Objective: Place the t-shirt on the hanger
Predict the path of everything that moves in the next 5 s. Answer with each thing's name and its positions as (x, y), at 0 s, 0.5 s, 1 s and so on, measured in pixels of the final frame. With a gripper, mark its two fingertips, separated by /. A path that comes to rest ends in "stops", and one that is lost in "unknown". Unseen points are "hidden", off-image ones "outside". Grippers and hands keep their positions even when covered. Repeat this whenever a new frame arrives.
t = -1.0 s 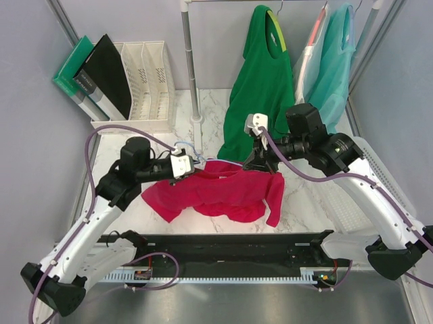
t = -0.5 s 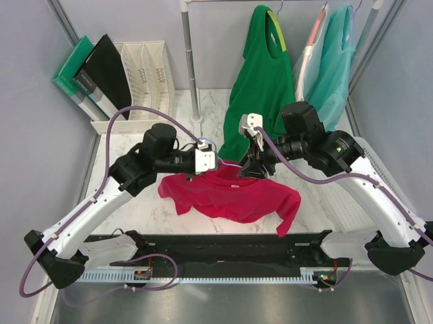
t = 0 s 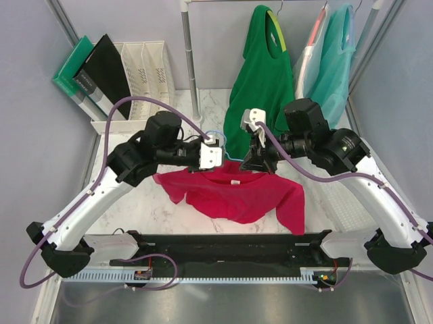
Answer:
red t-shirt: (235, 194) (255, 182) (249, 177) (254, 183) (255, 185) (252, 184) (253, 187) (253, 193) (248, 182) (249, 139) (242, 124)
light blue wire hanger: (234, 169) (237, 146) (231, 141) (235, 152) (234, 160) (233, 163) (233, 166) (234, 173) (238, 152) (254, 92) (249, 55)
robot's left gripper: (224, 154)/(224, 164) (201, 135)/(208, 161) (193, 137)/(202, 164) (202, 146)/(204, 174) (200, 143)/(199, 166) (200, 145)/(198, 167) (203, 157)/(203, 173) (201, 169)/(201, 169) (192, 150)/(195, 177) (187, 133)/(199, 162) (184, 133)/(198, 162)
robot's right gripper: (240, 167)/(240, 167) (237, 133)/(237, 133) (228, 134)/(228, 134) (238, 144)/(238, 144) (237, 157)/(237, 157) (234, 163)/(234, 163) (233, 167)/(233, 167) (236, 170)/(236, 170) (237, 145)/(237, 145) (259, 83)/(259, 83) (249, 29)/(249, 29)

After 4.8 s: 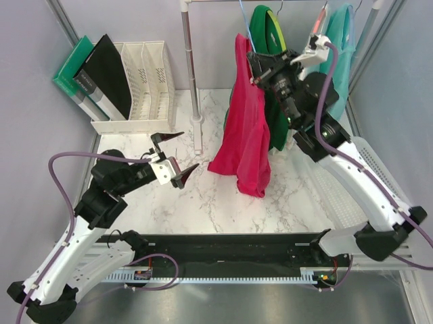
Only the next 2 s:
red t-shirt: (245, 127) (237, 116) (232, 109) stops
light blue wire hanger: (252, 59) (244, 44) (232, 44) (228, 48) (226, 50)
robot's left gripper: (185, 133)/(199, 162) (180, 133)/(196, 162) (180, 138)/(195, 166) (180, 139)/(196, 164) (171, 133)/(191, 148)
robot's right gripper: (252, 52)/(252, 52) (252, 13)/(252, 13) (232, 32)/(232, 32) (224, 47)/(240, 54) (271, 70)/(300, 57)

